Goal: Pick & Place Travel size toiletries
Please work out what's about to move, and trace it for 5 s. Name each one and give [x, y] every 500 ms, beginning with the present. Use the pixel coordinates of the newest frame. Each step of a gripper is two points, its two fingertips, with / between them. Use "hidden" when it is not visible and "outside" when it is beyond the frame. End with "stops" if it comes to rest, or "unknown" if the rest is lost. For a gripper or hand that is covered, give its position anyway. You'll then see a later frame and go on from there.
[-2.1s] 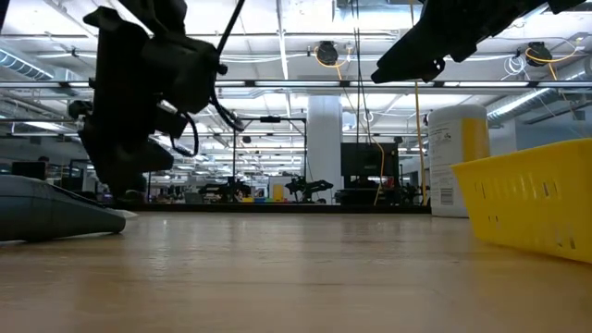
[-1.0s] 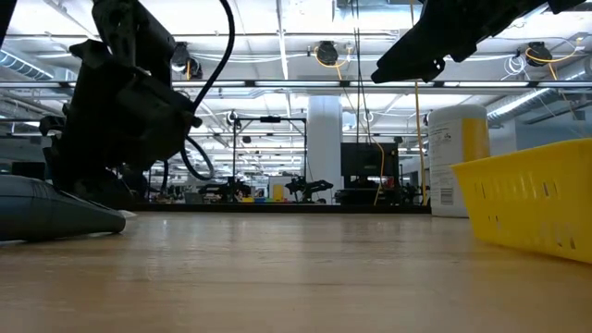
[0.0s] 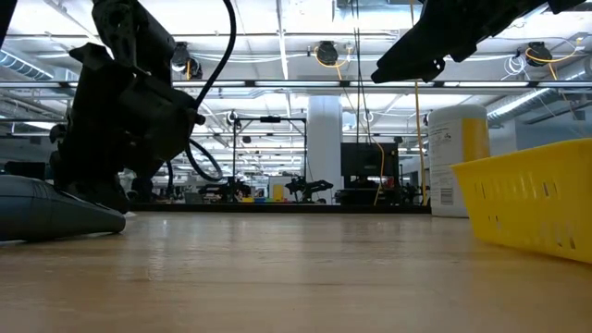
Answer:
black disc in clear wrapper: [104, 214] [104, 214] [104, 214] [104, 214] [104, 214] [107, 197] [160, 161] [224, 123] [287, 96] [326, 81] [339, 76]
robot's left gripper: [64, 219]/[64, 219] [77, 195]/[77, 195] [89, 198]/[94, 209] [68, 211]/[75, 225] [64, 223]/[64, 223] [79, 184]/[79, 184] [138, 129]/[138, 129] [202, 86]/[202, 86] [269, 62]/[269, 62] [314, 48]/[314, 48] [316, 57]/[316, 57]
robot's right gripper: [375, 81]/[371, 91] [375, 80]/[371, 91] [375, 81]/[371, 91] [375, 80]/[371, 91] [375, 80]/[371, 91] [375, 80]/[371, 91] [375, 81]/[371, 91] [374, 78]/[369, 87] [361, 52]/[358, 64] [362, 54]/[359, 67] [361, 66]/[358, 78]

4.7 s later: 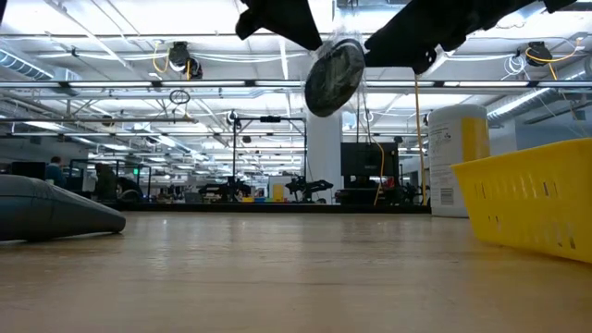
black disc in clear wrapper: [335, 76] [341, 76] [345, 75] [344, 74] [353, 76] [411, 63] [524, 28] hidden hidden hidden hidden
robot's left gripper: [320, 48]/[320, 48] [320, 55]/[320, 55] [330, 46]/[330, 46] [329, 46]/[329, 46] [321, 54]/[327, 47] [305, 69]/[312, 61] stops
robot's right gripper: [363, 60]/[360, 73] [359, 69]/[358, 80] [343, 80]/[345, 87] [345, 85]/[345, 86] [350, 81]/[350, 82] [391, 75]/[390, 77] [529, 33]/[524, 38] outside outside outside outside

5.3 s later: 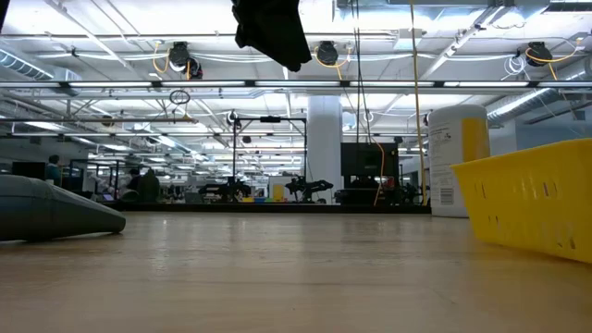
robot's left gripper: [301, 71]/[309, 63] [301, 71]/[309, 63] [301, 71]/[309, 63] [271, 87]/[275, 81] [169, 89]/[164, 85] [75, 133]/[56, 139] [34, 183]/[18, 187] [27, 200]/outside [24, 227]/outside [7, 235]/outside [20, 219]/[12, 221]
robot's right gripper: outside outside outside outside [589, 4]/[551, 40] [530, 6]/[493, 35] outside/[487, 22] outside/[486, 22] outside/[485, 22] [495, 10]/[466, 35] [496, 12]/[466, 37]

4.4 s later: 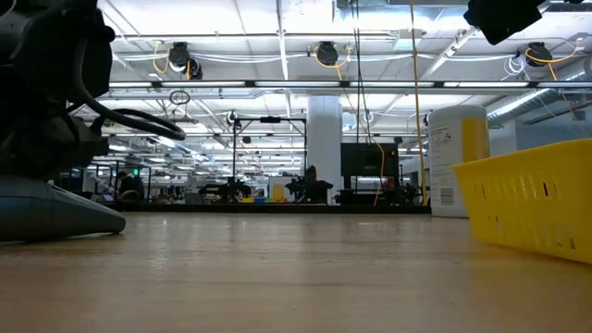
small toothpaste tube: hidden hidden [215, 83] [259, 47] [315, 4] [320, 7] [319, 8] [320, 8] [321, 9] [345, 13] [440, 30]
gray body wash bottle: [39, 209] [48, 212] [57, 214] stops
robot's left gripper: [15, 232]/outside [8, 228]/[0, 230] [112, 163]/[107, 164] [259, 70]/[257, 70] [307, 42]/[306, 39] [308, 47]/[307, 43] [305, 51]/[304, 47] [305, 51]/[304, 47] [304, 54]/[302, 49] [303, 67]/[299, 53] [261, 96]/[253, 79]
robot's right gripper: [495, 9]/[466, 34] [496, 10]/[466, 35] [497, 15]/[467, 39] outside outside outside outside outside outside outside [432, 7]/[432, 7]

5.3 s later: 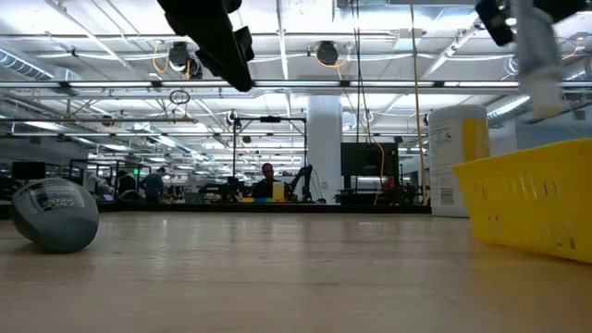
small toothpaste tube: [536, 51] hidden hidden hidden [546, 189] stops
gray body wash bottle: [56, 216] [56, 216] [56, 216] [56, 216] [56, 216] [56, 216] [56, 216] [56, 216] [61, 216] [95, 203] [162, 171]
robot's left gripper: [252, 91]/[241, 72] [234, 85]/[219, 62] [227, 87]/[210, 66] [203, 93]/[184, 73] [128, 139]/[91, 133] [90, 177]/[45, 180] [101, 174]/[46, 180] [85, 174]/outside [99, 217]/[17, 238] [102, 240]/[37, 255] [110, 239]/[63, 249]
robot's right gripper: [521, 21]/[521, 21] outside outside outside [590, 39]/[552, 64] [569, 43]/[535, 66] [558, 48]/[527, 69] [559, 48]/[527, 69] [559, 48]/[527, 69] [560, 48]/[527, 68] [562, 71]/[530, 89]

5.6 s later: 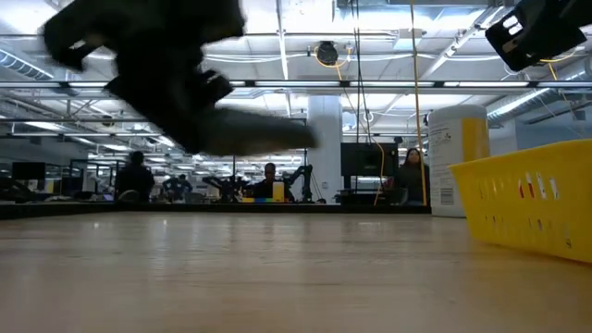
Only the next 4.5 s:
gray body wash bottle: [242, 132] [351, 101] [347, 204] [327, 213] stops
robot's left gripper: [214, 163]/[194, 163] [339, 29]/[339, 21] [332, 48]/[332, 46] [303, 103]/[306, 95] [287, 154]/[292, 150] [284, 183]/[292, 186] [279, 208]/[288, 215] [273, 221]/[279, 229] [290, 181]/[300, 168] [300, 214]/[315, 210]
robot's right gripper: [555, 44]/[520, 65] [505, 1]/[477, 21] [472, 2]/[453, 16] stops

